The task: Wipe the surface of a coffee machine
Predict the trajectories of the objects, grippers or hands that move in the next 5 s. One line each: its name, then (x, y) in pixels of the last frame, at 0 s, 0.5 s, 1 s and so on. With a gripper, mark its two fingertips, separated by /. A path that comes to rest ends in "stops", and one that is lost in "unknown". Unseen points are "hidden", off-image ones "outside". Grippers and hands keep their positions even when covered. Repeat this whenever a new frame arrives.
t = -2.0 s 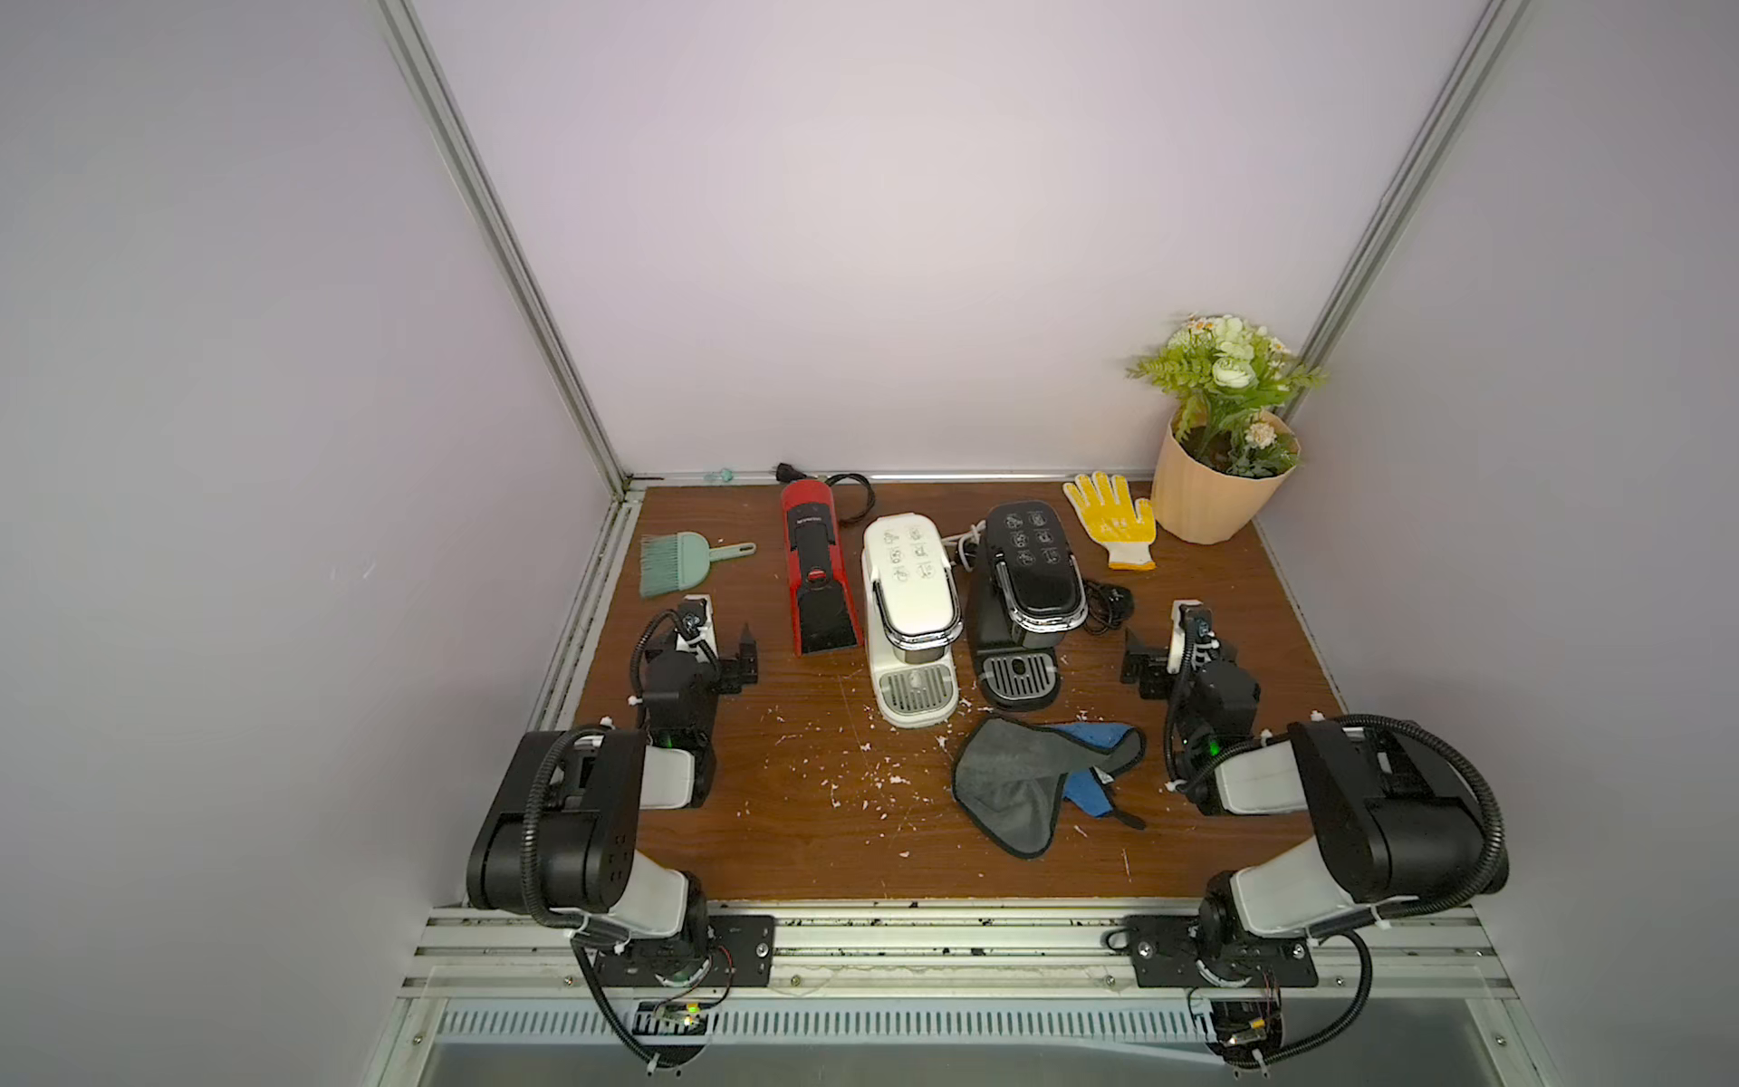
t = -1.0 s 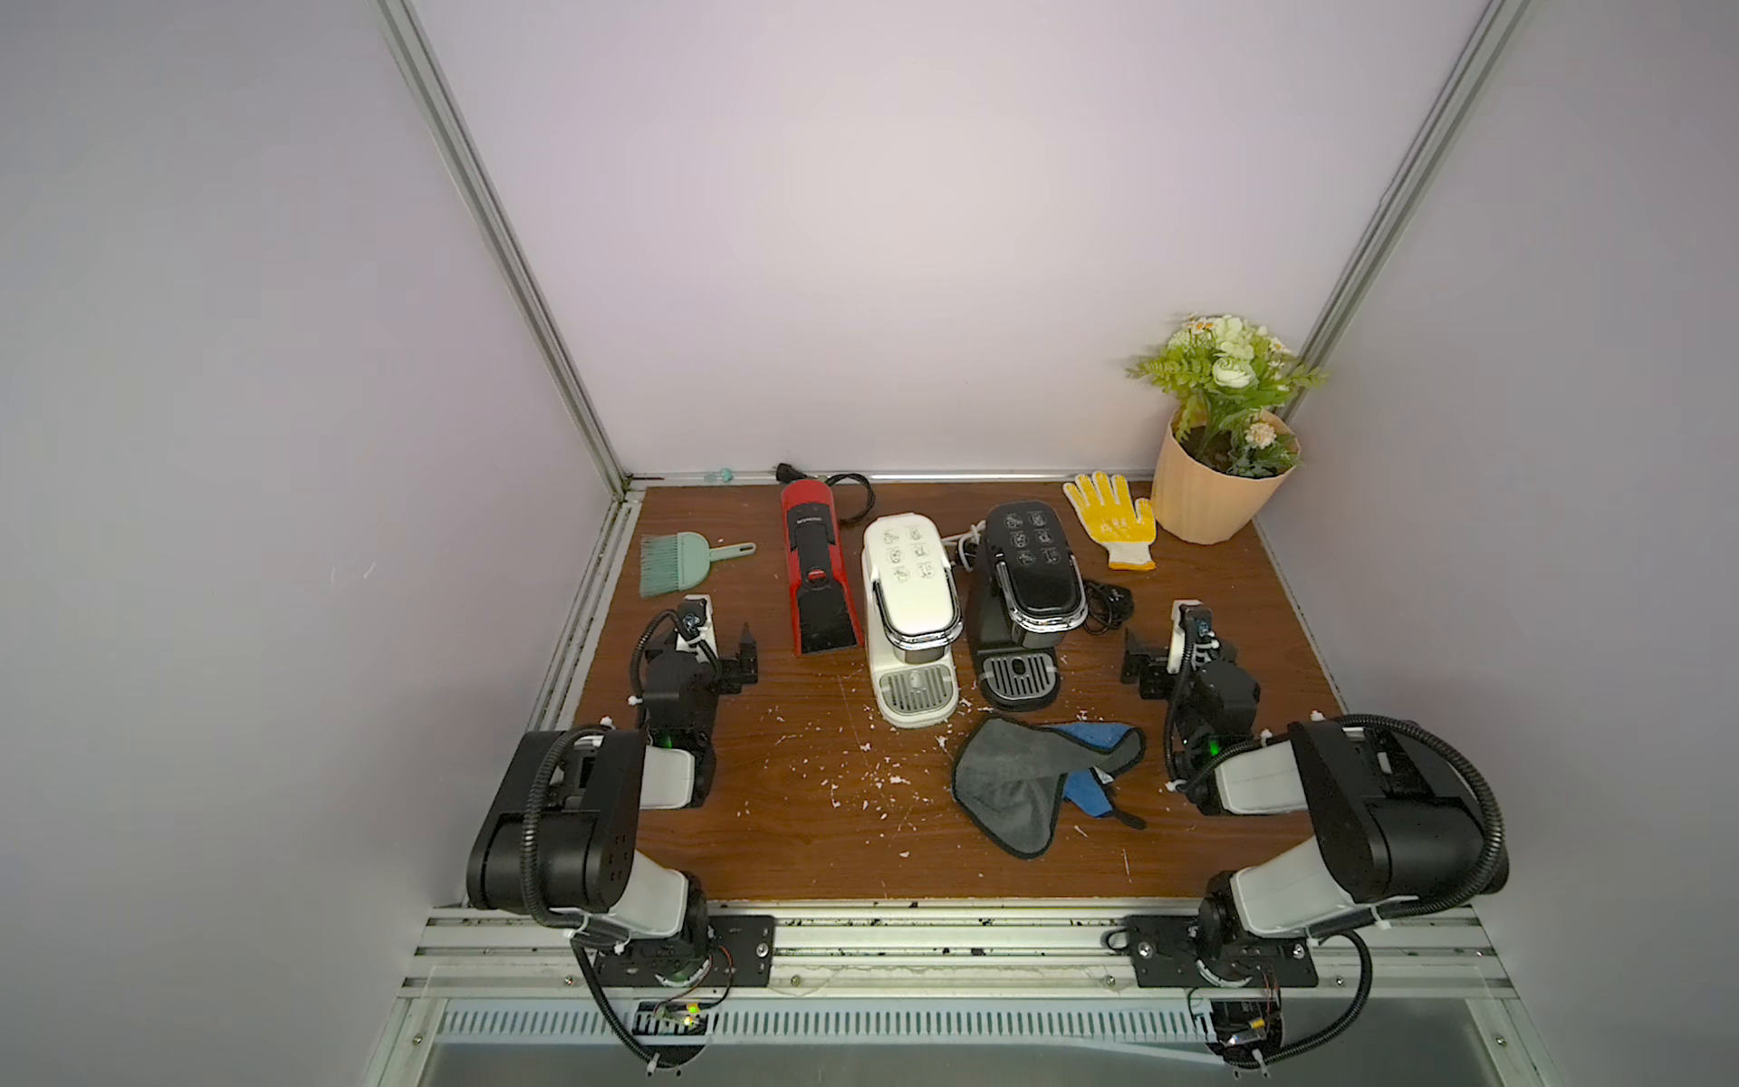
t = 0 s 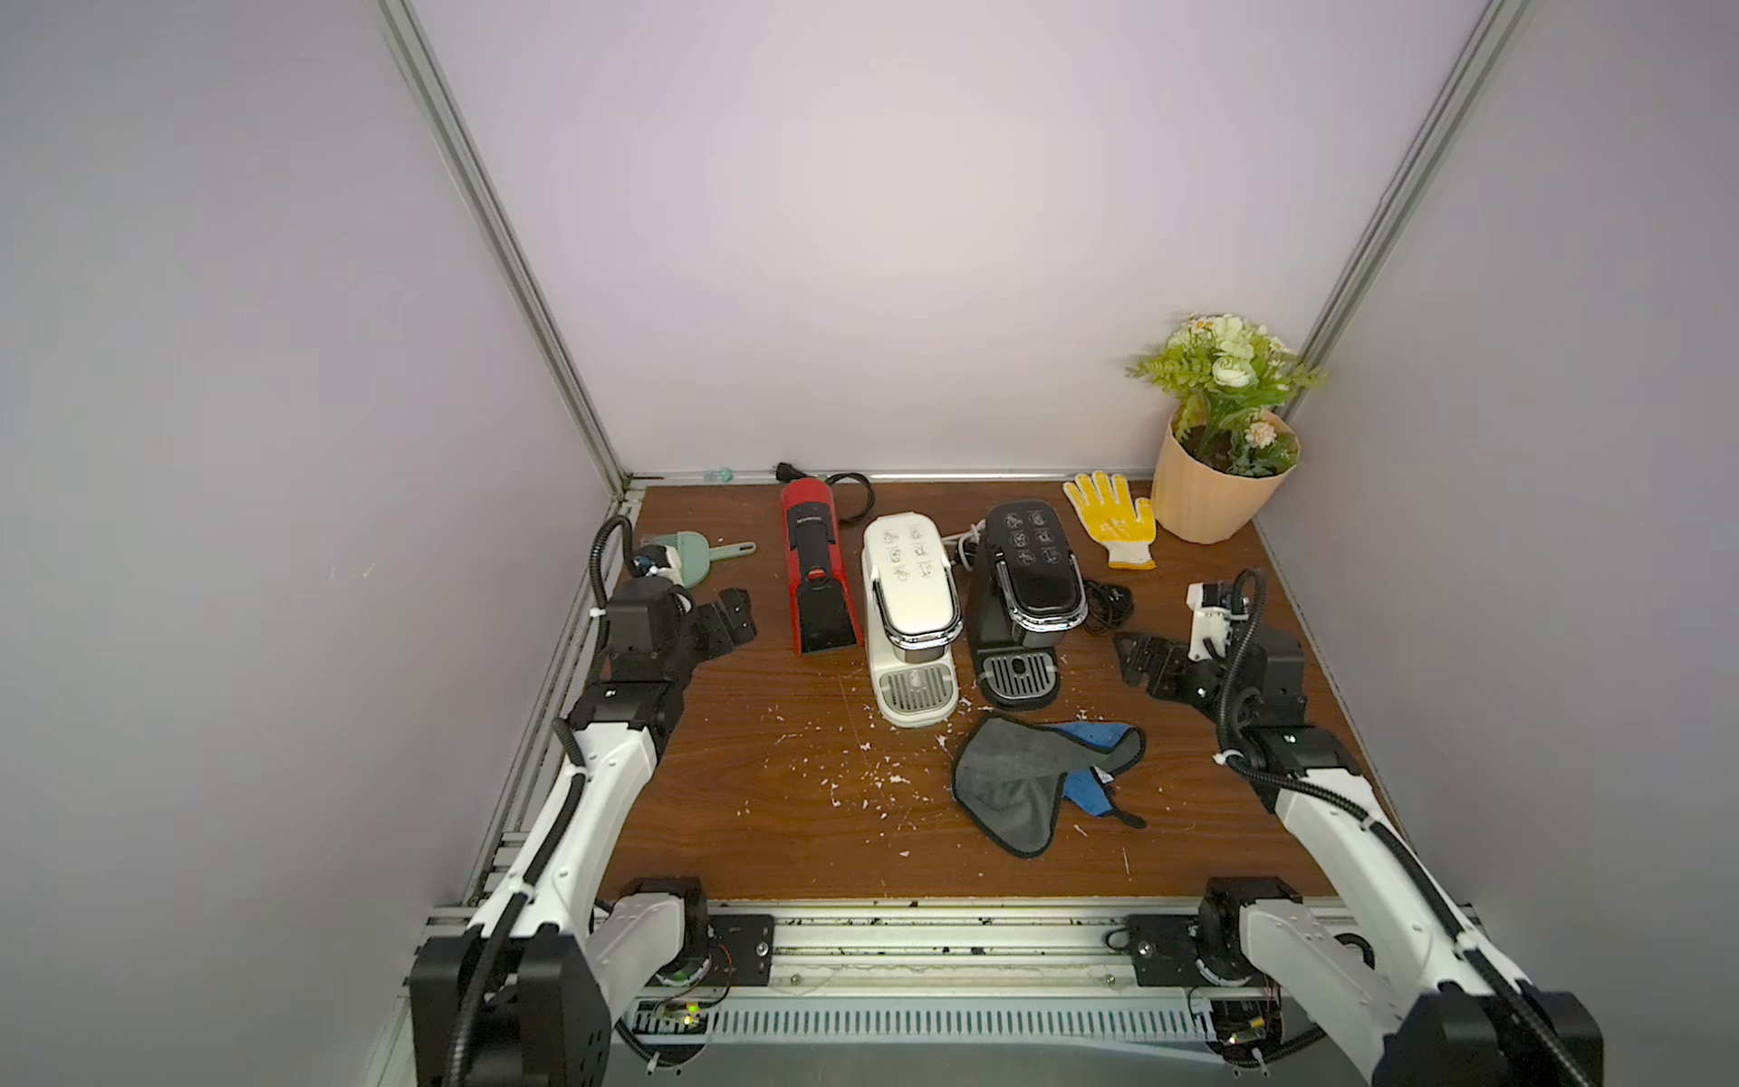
grey and blue cloth: (1041, 777) (1041, 777) (1035, 777) (1027, 774) (1008, 709) (995, 707) (984, 707) (978, 674) (984, 633) (991, 592) (992, 582)
left gripper: (731, 592)/(753, 630) (758, 678)/(793, 689) (826, 742)/(867, 758) (905, 742)/(937, 769) (951, 688)/(975, 715) (992, 655)/(1003, 688) (995, 644)/(1008, 663) (986, 639)/(992, 649) (994, 600)/(998, 611) (1001, 562)/(1004, 573) (1016, 548)/(1018, 559)
right gripper: (1120, 671)/(1120, 636) (1095, 741)/(1106, 699) (1049, 764)/(1060, 734) (1052, 758)/(1054, 745) (1019, 704)/(1019, 693) (1003, 693)/(1005, 679) (978, 704)/(984, 685) (967, 704)/(978, 674) (987, 669)/(994, 639) (1007, 635)/(1010, 605) (989, 623)/(996, 596)

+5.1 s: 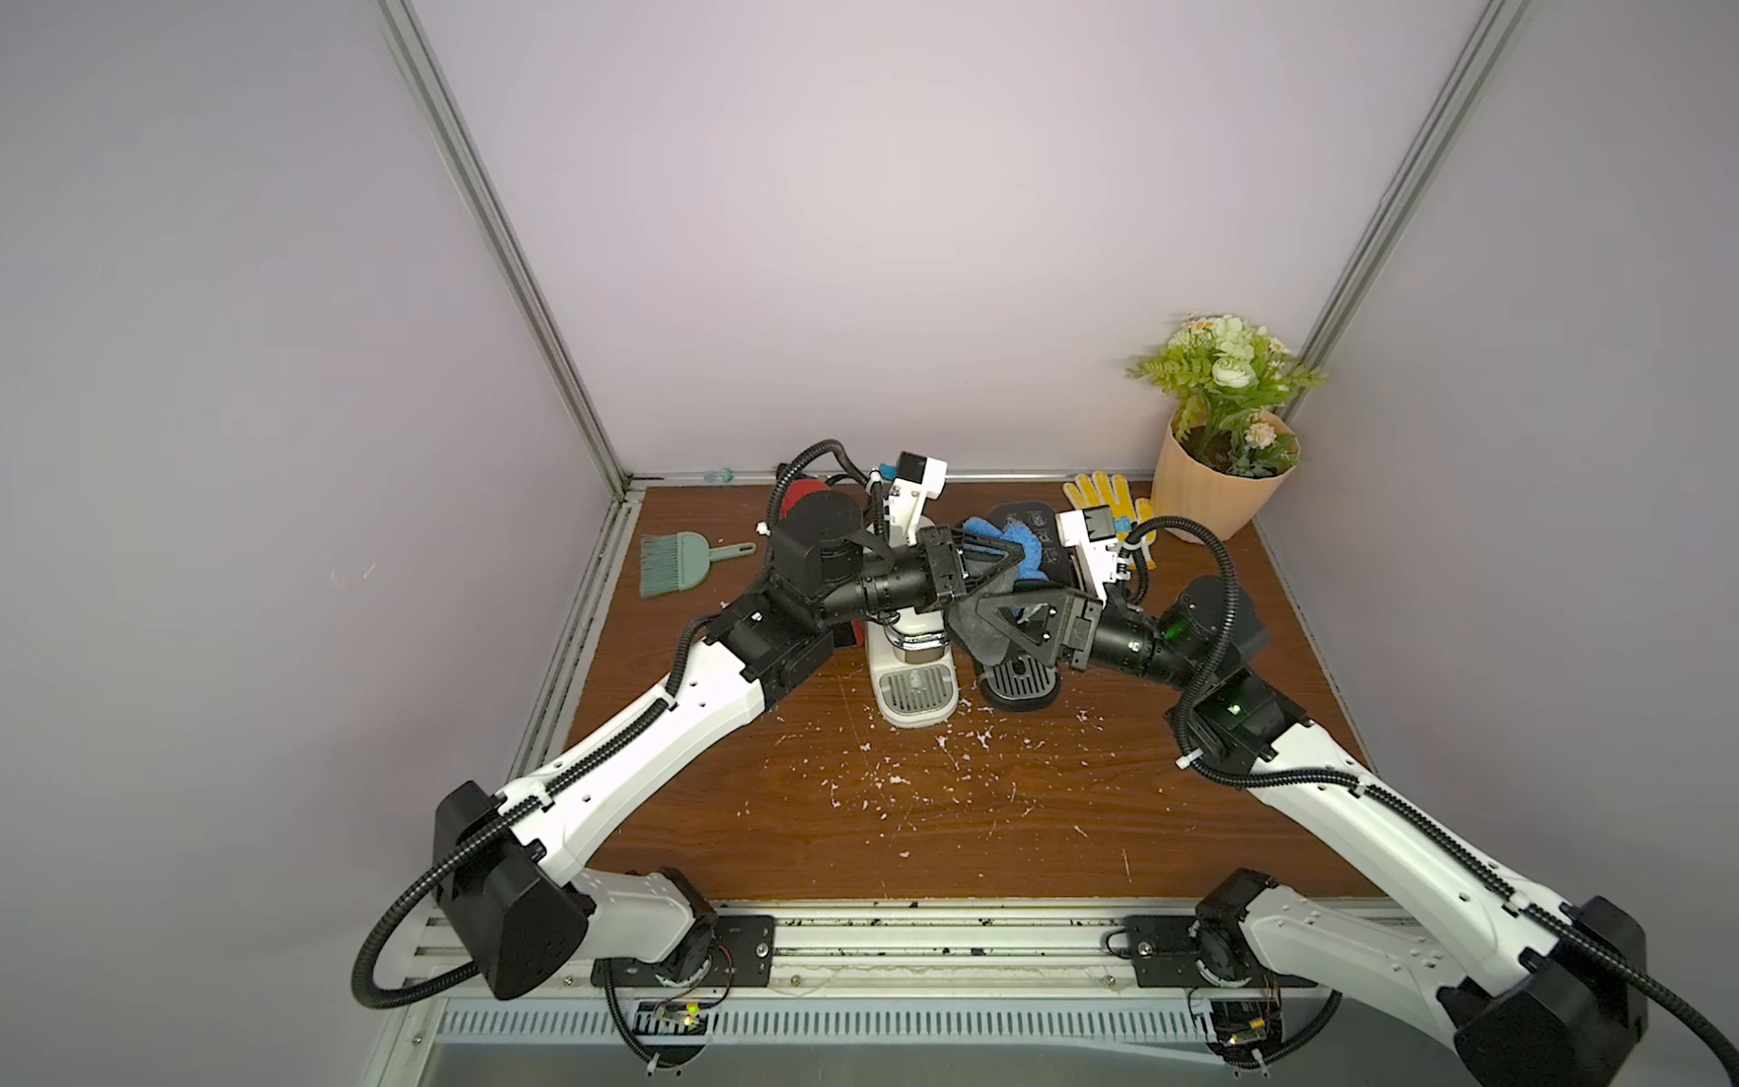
grey and blue cloth: (992, 582) (989, 592) (1012, 571) (1032, 555) (1042, 556) (1052, 557) (1010, 540) (1033, 511) (1036, 544) (1029, 532) (1035, 507)
left gripper: (1019, 546)/(1022, 557) (1008, 543)/(1011, 554) (978, 553)/(981, 580) (952, 562)/(955, 603) (942, 573)/(946, 617) (932, 584)/(937, 630) (931, 593)/(937, 640) (927, 598)/(932, 644) (931, 598)/(937, 644) (936, 590)/(941, 637) (944, 576)/(948, 626)
right gripper: (984, 622)/(992, 595) (981, 620)/(997, 595) (1005, 600)/(1012, 582) (1026, 585)/(1026, 571) (1033, 589)/(1033, 575) (1041, 592)/(1041, 579) (1010, 574)/(1010, 561) (1035, 538)/(1035, 524) (1042, 582)/(1042, 569) (1031, 571)/(1031, 557) (1032, 539)/(1032, 525)

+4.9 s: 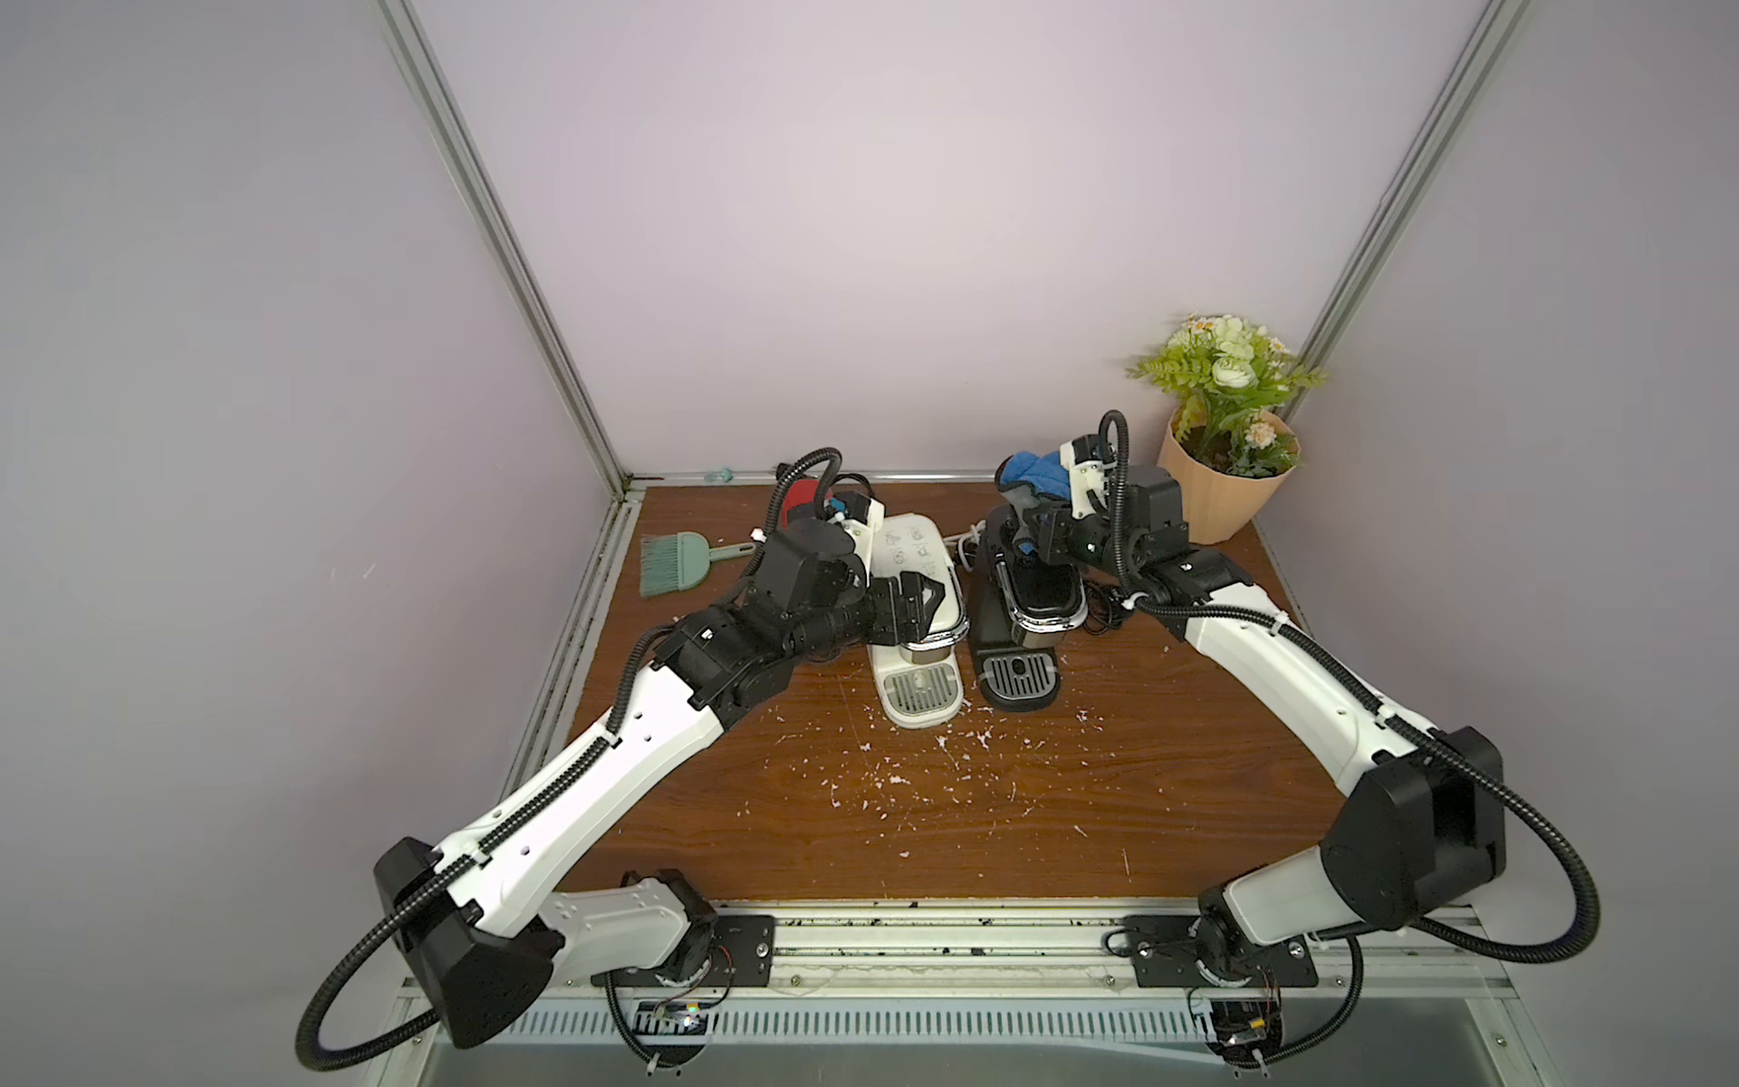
grey and blue cloth: (1027, 503) (1085, 531) (1095, 552) (1092, 568) (1092, 596) (1090, 548) (1092, 605) (1092, 559) (1095, 587) (1090, 541) (1127, 592)
left gripper: (937, 579)/(943, 628) (983, 560)/(980, 612) (1014, 529)/(1007, 580) (1049, 521)/(1052, 569) stops
right gripper: (1024, 535)/(1024, 522) (1077, 561)/(1077, 547) (1087, 571)/(1087, 557) (1084, 586)/(1084, 572) (1083, 613)/(1083, 599) (1079, 564)/(1079, 551) (1081, 622)/(1081, 608) (1082, 578)/(1082, 564) (1084, 601)/(1084, 587) (1076, 554)/(1076, 541) (1116, 603)/(1116, 590)

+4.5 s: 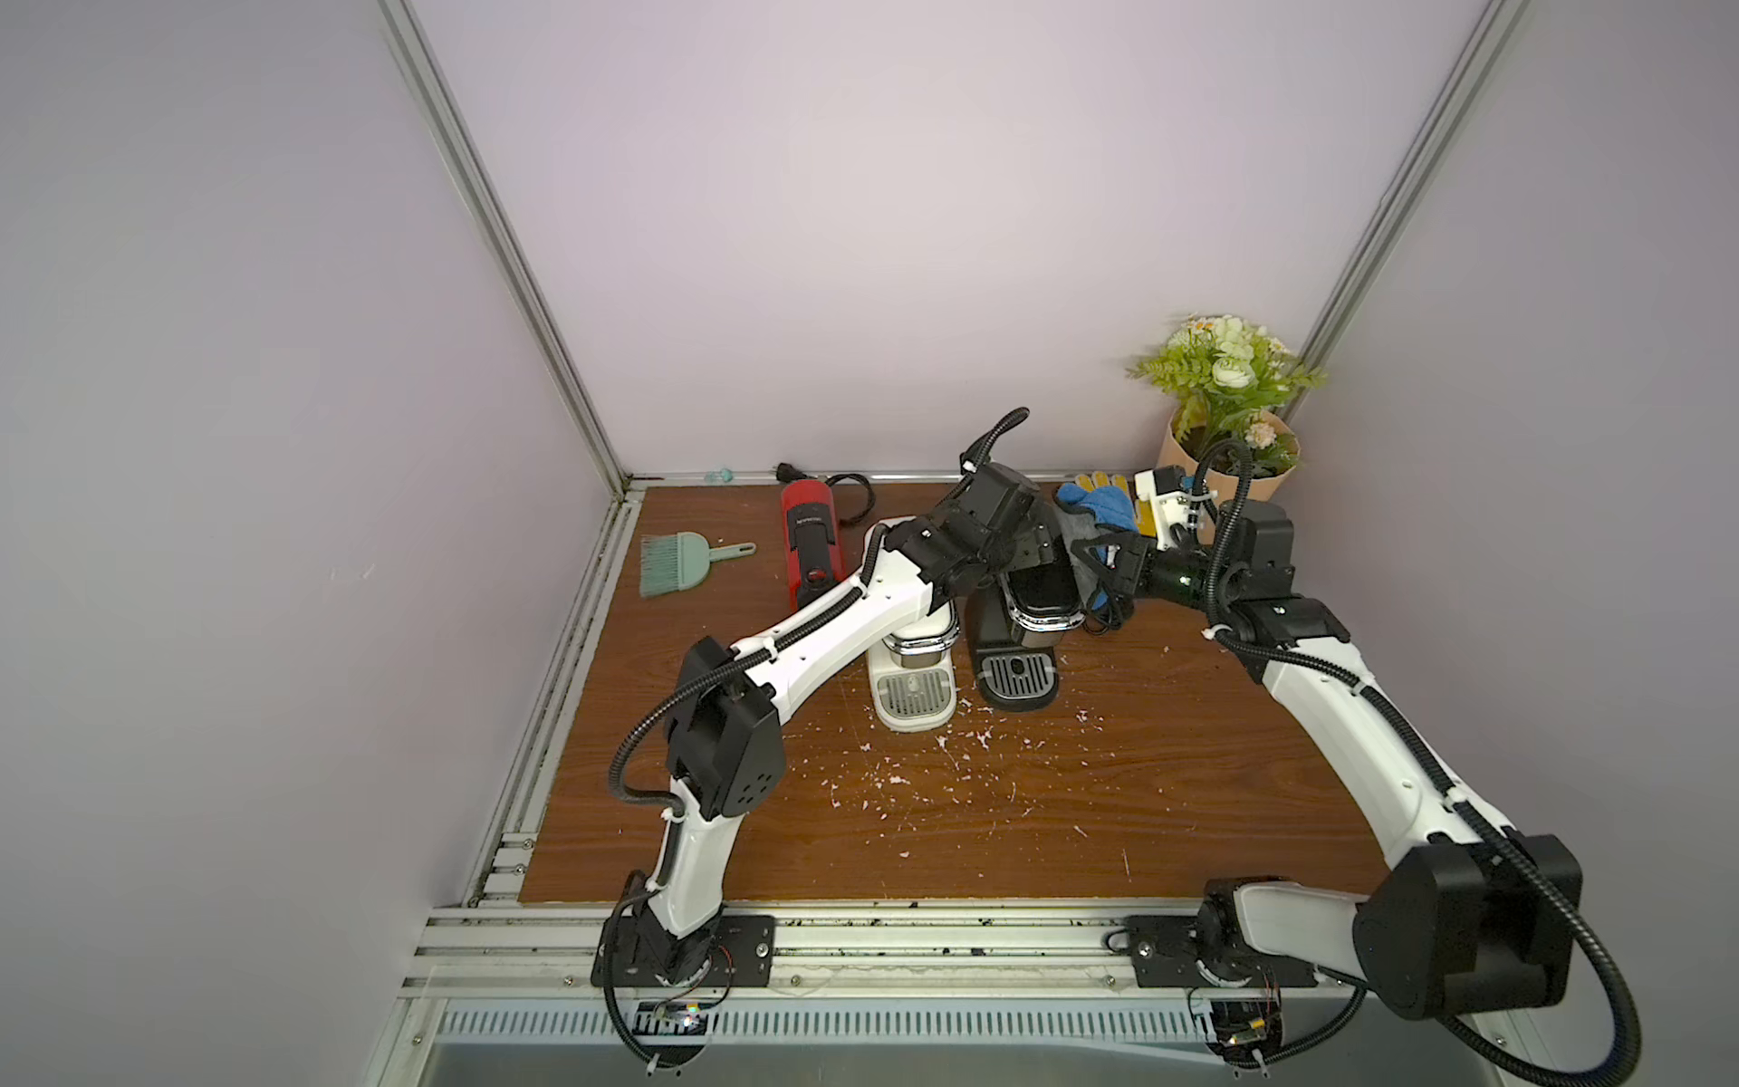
grey and blue cloth: (1090, 541) (1127, 592) (1164, 643) (1177, 662) (1148, 676) stops
left gripper: (1049, 516)/(1057, 560) (1049, 522)/(1057, 566) (1049, 528)/(1057, 571) (1047, 534)/(1055, 577) (1041, 541)/(1045, 586) (1029, 547)/(1032, 595) (1024, 548)/(1026, 597) (1022, 547)/(1025, 596) (1023, 541)/(1028, 590) (1034, 533)/(1037, 582) (1038, 530)/(1041, 579)
right gripper: (1076, 554)/(1076, 541) (1116, 603)/(1116, 590) (1155, 652)/(1155, 639) (1159, 669)/(1165, 646) (1164, 654)/(1179, 623) (1119, 632)/(1138, 603) (1085, 620)/(1103, 592) (1070, 612)/(1086, 583) (1067, 602)/(1087, 574) (1078, 594)/(1096, 567) (1089, 581)/(1103, 554)

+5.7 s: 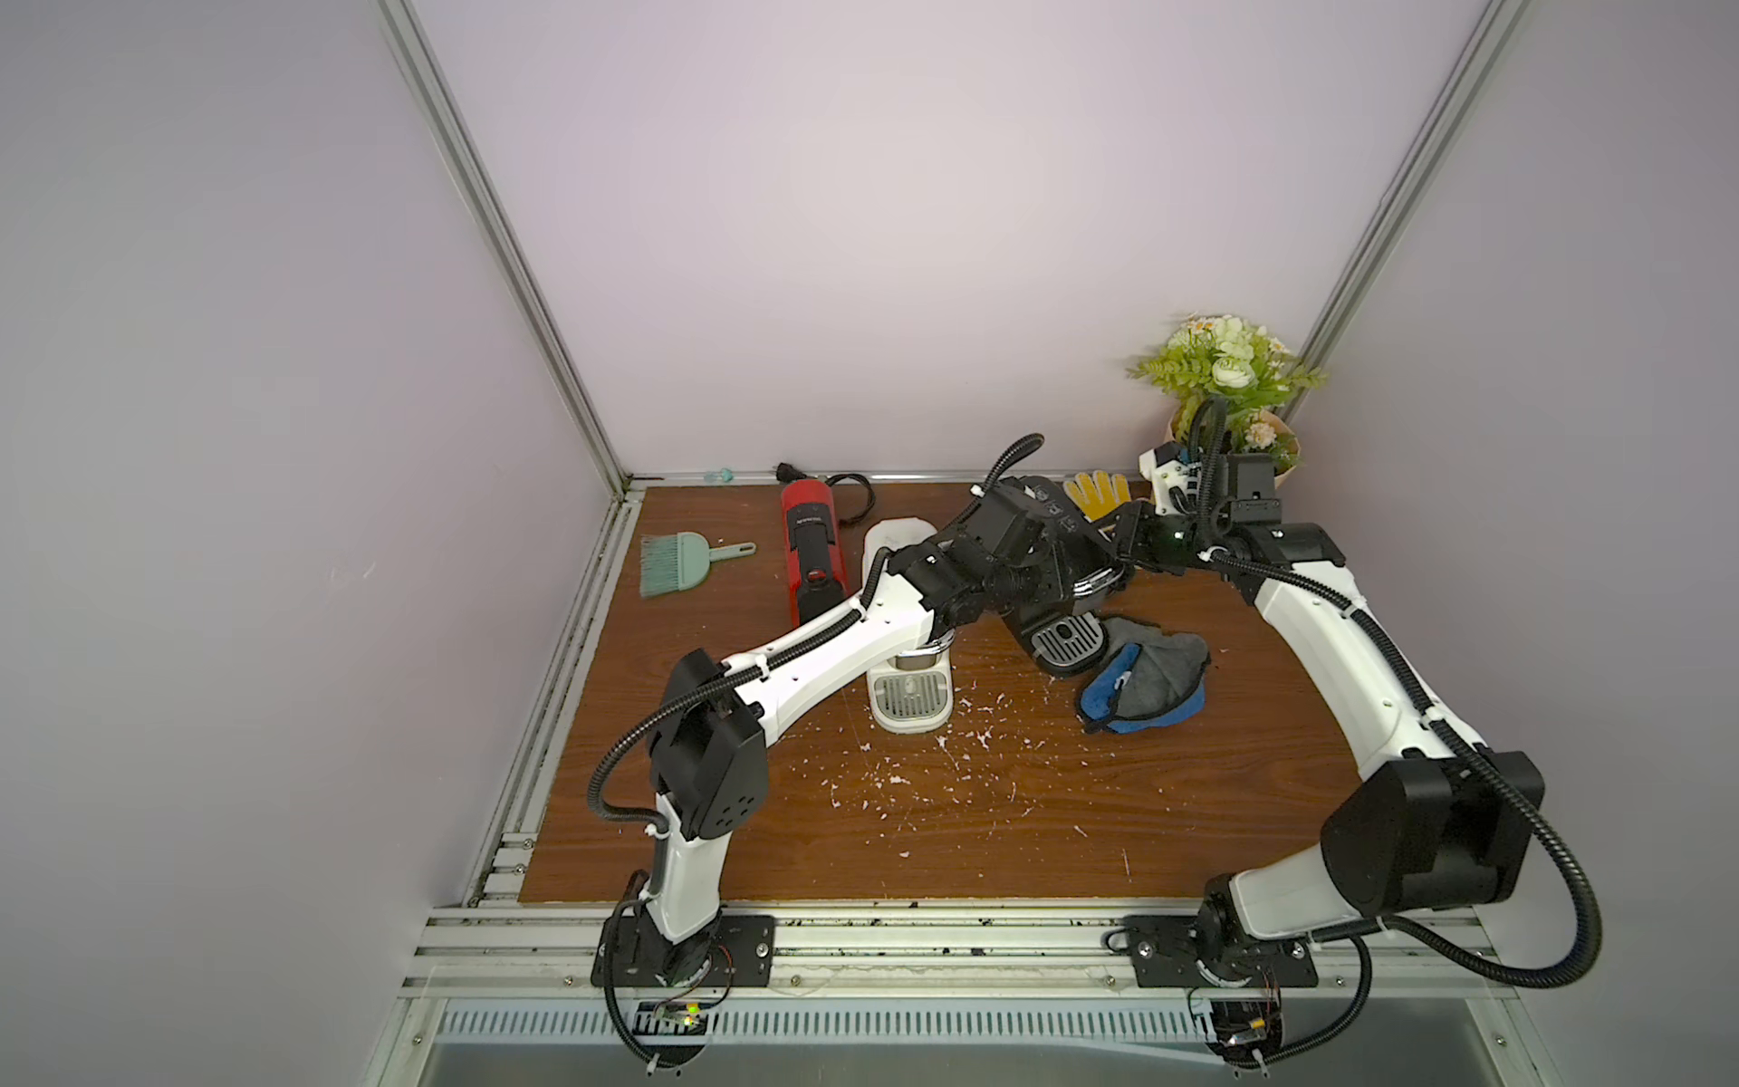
grey and blue cloth: (1144, 677) (1144, 677) (1144, 677) (1144, 678) (1144, 679) (1141, 678) (1140, 668) (1148, 640) (1135, 610) (1113, 594) (1097, 578)
left gripper: (1071, 549)/(1073, 598) (1080, 544)/(1082, 593) (1090, 539)/(1091, 588) (1085, 541)/(1085, 589) (1064, 551)/(1062, 598) (1053, 569)/(1049, 618) (1060, 595)/(1053, 644) (1069, 606)/(1060, 652) (1099, 595)/(1093, 629) (1131, 579)/(1131, 599) (1122, 570)/(1122, 583)
right gripper: (1103, 549)/(1117, 511) (1112, 539)/(1125, 501) (1120, 529)/(1134, 491) (1139, 559)/(1162, 530) (1141, 632)/(1164, 602) (1132, 648)/(1149, 624) (1138, 642)/(1146, 628) (1161, 614)/(1167, 602) (1157, 582)/(1162, 571) (1132, 566)/(1141, 552) (1124, 566)/(1138, 547)

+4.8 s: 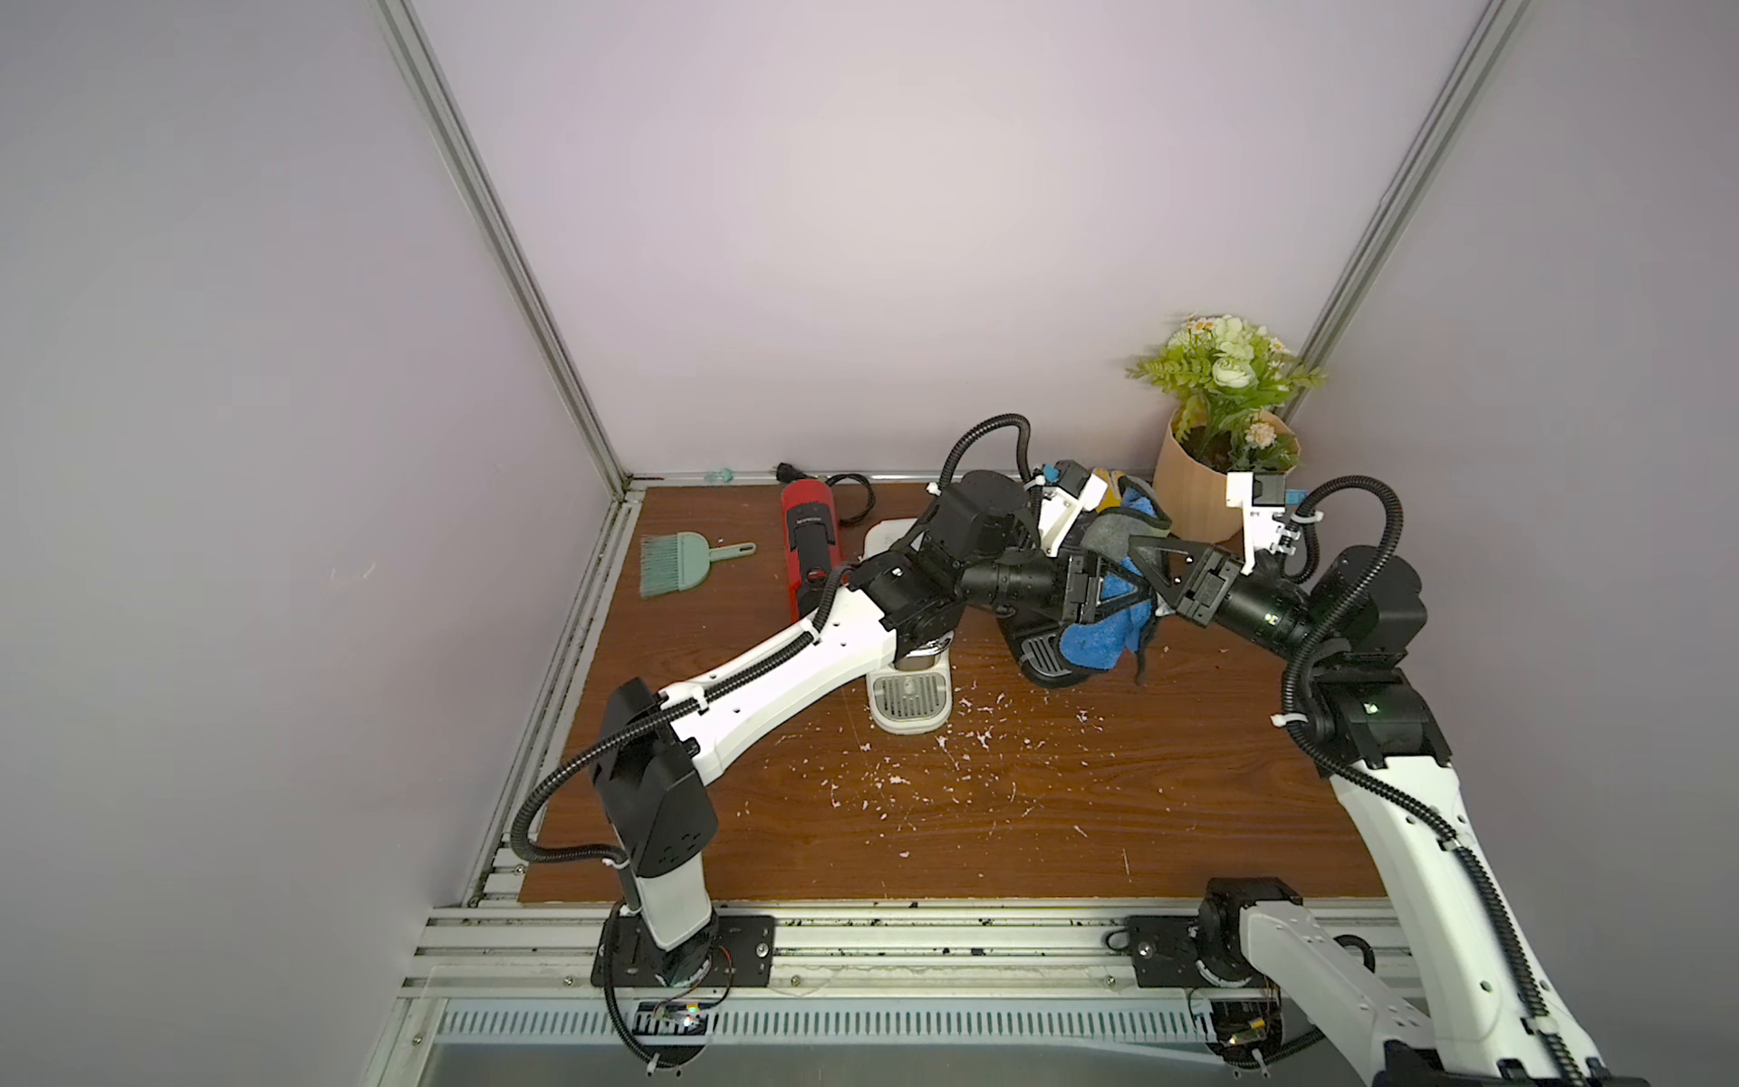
grey and blue cloth: (1111, 584) (1075, 568) (1027, 549) (1011, 573) (1011, 601) (1009, 620) (1011, 603) (1013, 585) (1010, 604) (1008, 556) (994, 491)
left gripper: (1144, 579)/(1144, 592) (1090, 556)/(1090, 570) (1049, 533)/(1052, 546) (1038, 546)/(1043, 557) (1035, 579)/(1041, 590) (1033, 602)/(1039, 613) (1036, 582)/(1042, 593) (1040, 562)/(1046, 573) (1035, 583)/(1041, 594) (1024, 537)/(1028, 549) (997, 481)/(998, 495)

